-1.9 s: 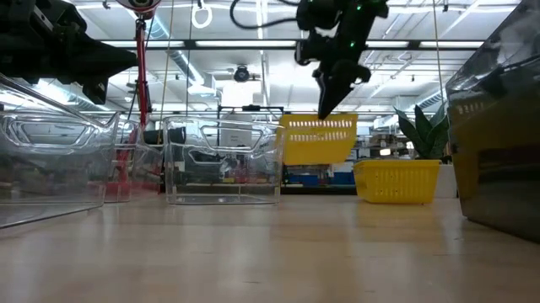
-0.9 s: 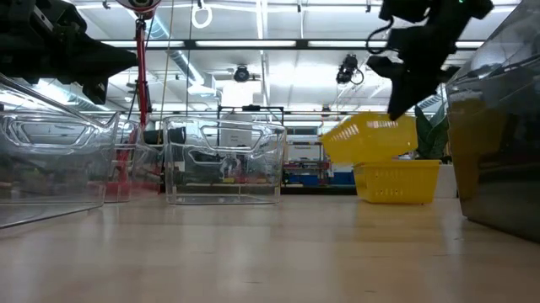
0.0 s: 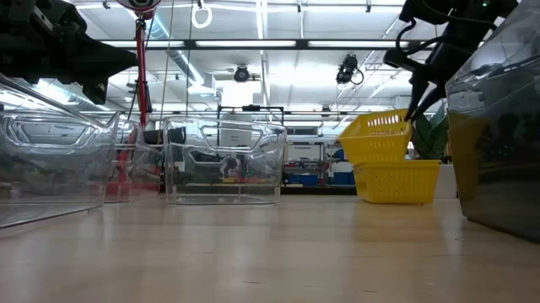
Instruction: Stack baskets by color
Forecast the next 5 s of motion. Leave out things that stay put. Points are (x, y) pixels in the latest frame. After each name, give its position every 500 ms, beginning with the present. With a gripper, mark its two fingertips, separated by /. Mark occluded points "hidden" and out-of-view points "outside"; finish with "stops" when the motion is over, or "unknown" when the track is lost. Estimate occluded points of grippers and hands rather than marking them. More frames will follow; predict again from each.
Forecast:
yellow plastic basket: (375, 137) (385, 129) (392, 139) (393, 162) (393, 175) stops
robot's left gripper: (137, 58)/(136, 56) (137, 59)/(136, 56) (137, 59)/(135, 56) (137, 59)/(136, 56) (137, 59)/(136, 56) (137, 58)/(136, 56) (137, 58)/(136, 56) (137, 55)/(136, 53) (123, 29)/(122, 26) (131, 41)/(127, 35) (114, 44)/(108, 36)
robot's right gripper: (407, 122)/(407, 122) (421, 112)/(420, 111) (420, 121)/(419, 121) (426, 140)/(417, 137) (417, 124)/(401, 117) (353, 71)/(350, 72) (352, 35)/(350, 42) (368, 24)/(367, 34) outside/(378, 1) (388, 20)/(387, 25) (404, 15)/(404, 16)

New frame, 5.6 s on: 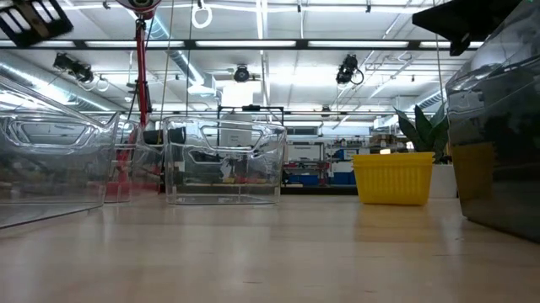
clear plastic bin: (49, 158) (49, 158) (49, 158) (49, 158) (49, 158) (53, 143) (62, 104) (71, 64) (76, 51) (78, 54) (79, 57)
robot's left gripper: outside outside outside outside outside outside outside outside outside outside (36, 7)/(36, 6)
robot's right gripper: (411, 17)/(411, 17) (411, 7)/(411, 7) (411, 6)/(411, 7) (411, 8)/(411, 8) (412, 5)/(412, 5) (412, 6)/(412, 7) (412, 6)/(412, 7) (412, 6)/(412, 7) (412, 10)/(411, 10) (412, 12)/(411, 13) (414, 14)/(414, 15)

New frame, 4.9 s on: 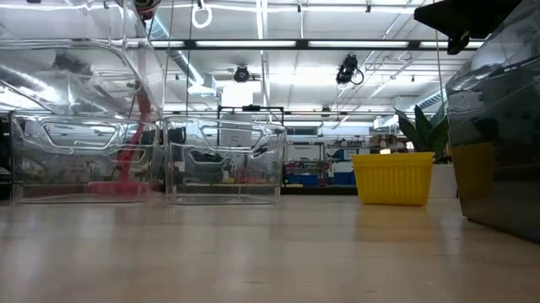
clear plastic bin: (79, 57) (80, 57) (81, 56) (88, 64) (95, 71) (88, 72) (82, 63) (74, 52) (74, 125) stops
clear plastic bin: (87, 157) (87, 157) (87, 157) (87, 157) (87, 157) (86, 157) (81, 155) (74, 151) stops
robot's left gripper: (31, 0)/outside (54, 30)/(54, 30) (66, 36)/(66, 36) (83, 58)/(83, 58) (92, 66)/(92, 66) (86, 75)/(86, 75) (80, 70)/(79, 69) (61, 53)/(59, 50) (87, 55)/(73, 40) (174, 58)/(170, 53) (224, 112)/(225, 111)
robot's right gripper: (413, 12)/(412, 13) (416, 34)/(416, 34) (415, 52)/(415, 52) (421, 35)/(421, 35) (424, 31)/(424, 31) (426, 27)/(426, 27) (426, 25)/(426, 25) (426, 25)/(426, 26) (424, 38)/(423, 38) (420, 48)/(420, 48) (421, 48)/(419, 49)

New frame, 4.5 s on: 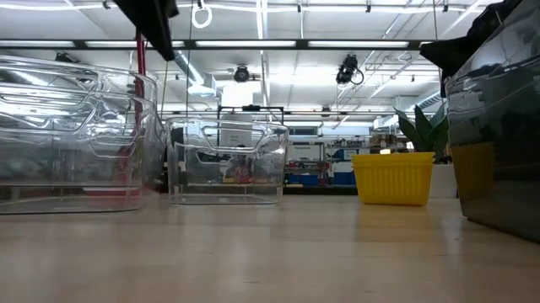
clear plastic bin: (227, 161) (227, 161) (227, 161) (228, 161) (233, 115) (217, 69) (170, 39) (122, 36) (74, 34) (73, 38) (72, 64)
robot's left gripper: (174, 58)/(170, 53) (224, 112)/(225, 111) (232, 138)/(235, 137) (232, 162)/(232, 163) (232, 132)/(232, 132) (222, 39)/(222, 39) outside outside (55, 12)/(55, 12) (40, 26)/(39, 25) (64, 33)/(51, 21)

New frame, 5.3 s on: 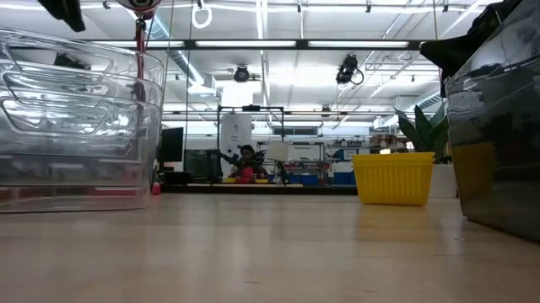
clear plastic bin: (72, 125) (72, 126) (72, 126) (74, 127) (86, 128) (98, 129) (116, 131) (150, 135) stops
clear plastic bin: (72, 152) (72, 152) (72, 152) (74, 152) (86, 153) (98, 153) (116, 154) (150, 156) stops
clear plastic bin: (73, 99) (73, 100) (73, 101) (76, 101) (87, 104) (98, 106) (116, 109) (150, 114) stops
robot's left gripper: (81, 31)/(69, 22) outside (145, 15)/(145, 15) (130, 59)/(130, 59) (130, 129)/(130, 129) (157, 153)/(157, 153) (204, 151)/(204, 151) (232, 133)/(232, 133) (202, 86)/(202, 86) (169, 63)/(169, 63) (157, 70)/(157, 70)

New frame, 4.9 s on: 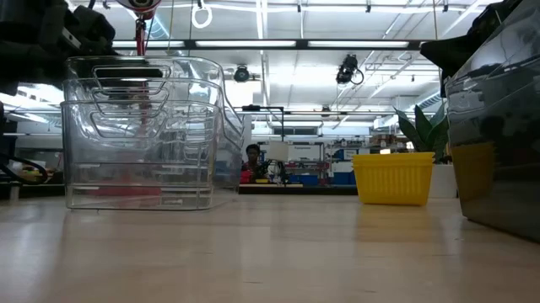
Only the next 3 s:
robot's left gripper: (160, 68)/(160, 68) (144, 62)/(144, 62) (139, 79)/(138, 77) stops

